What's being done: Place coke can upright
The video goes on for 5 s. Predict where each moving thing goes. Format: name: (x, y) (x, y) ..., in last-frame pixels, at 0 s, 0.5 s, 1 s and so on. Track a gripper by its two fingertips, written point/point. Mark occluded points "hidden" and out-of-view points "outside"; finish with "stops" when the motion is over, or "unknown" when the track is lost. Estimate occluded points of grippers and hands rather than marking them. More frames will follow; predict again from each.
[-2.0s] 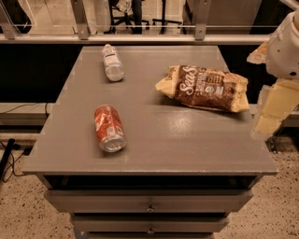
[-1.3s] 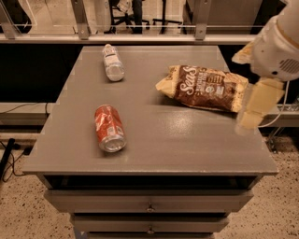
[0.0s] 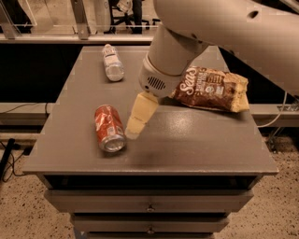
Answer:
red coke can: (110, 128) (110, 128) (110, 128) (110, 128) (110, 128) (110, 128) (110, 128) (111, 129) (112, 129) (114, 127) (114, 119)
robot gripper: (130, 136)/(150, 70) (126, 134)/(150, 71) (117, 131)/(148, 72) (96, 122)/(150, 81) (93, 116)/(154, 91) (91, 113)/(154, 99) (84, 116)/(149, 105) (84, 119)/(143, 111) (92, 123)/(132, 114) (97, 122)/(125, 112) (97, 114)/(124, 103)

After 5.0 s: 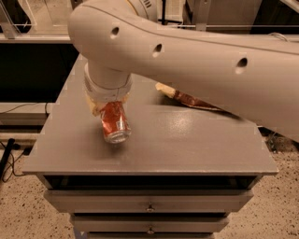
red coke can: (114, 119) (113, 116) (112, 96) (104, 76) (103, 77) (99, 81) (95, 84) (93, 86) (82, 84) (84, 90) (85, 95)
robot gripper: (97, 114)/(124, 103) (95, 111)/(122, 98) (90, 91)/(114, 77) (81, 64)/(102, 53) (80, 63)/(97, 52) (76, 67)/(93, 55) (72, 71)/(89, 58) (72, 76)/(88, 59) (59, 77)/(75, 54) (62, 83)/(77, 61) (65, 90)/(79, 67)

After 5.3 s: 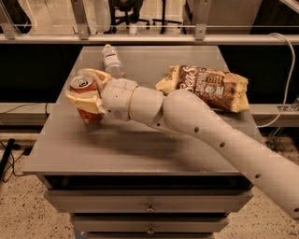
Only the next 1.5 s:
red coke can: (86, 99) (88, 105) (88, 108) (88, 108)
robot gripper: (66, 94)/(80, 72) (67, 101)/(82, 78) (68, 112)/(88, 82) (87, 121)/(123, 70)

